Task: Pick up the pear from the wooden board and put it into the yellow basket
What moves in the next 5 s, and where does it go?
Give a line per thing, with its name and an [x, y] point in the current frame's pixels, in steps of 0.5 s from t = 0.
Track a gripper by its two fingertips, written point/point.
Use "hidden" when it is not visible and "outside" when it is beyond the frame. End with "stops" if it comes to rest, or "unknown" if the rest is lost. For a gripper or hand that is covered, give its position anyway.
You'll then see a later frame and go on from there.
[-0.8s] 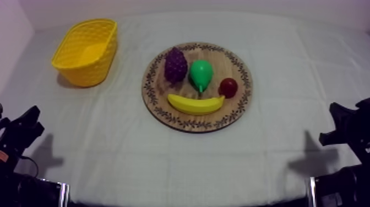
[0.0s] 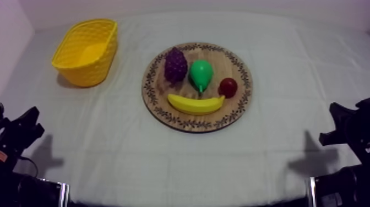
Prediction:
green pear: [201, 74] [201, 74] [201, 74] [201, 74] [201, 74] [201, 74] [201, 74] [201, 74] [201, 74] [202, 74] [192, 46]
left gripper: [34, 106]/[38, 109] [36, 107]/[39, 110] [34, 99]/[38, 103] [44, 34]/[46, 39] outside [180, 40]/[190, 38] [175, 48]/[209, 39] [175, 57]/[217, 50] [179, 69]/[219, 64] [185, 75]/[217, 71] [179, 47]/[204, 43]

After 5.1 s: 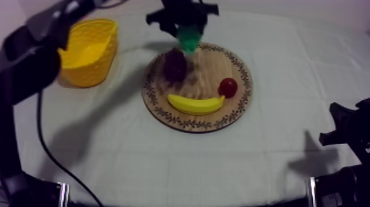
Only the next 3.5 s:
green pear: [189, 36] [97, 8] [89, 41] [87, 57] [86, 59] [84, 60] stops
left gripper: [176, 37]/[201, 34] [85, 10]/[109, 5] [79, 43]/[99, 38] [75, 55]/[96, 50] [56, 54]/[68, 54] [35, 54]/[38, 58] [32, 96]/[36, 99] [33, 106]/[37, 109]

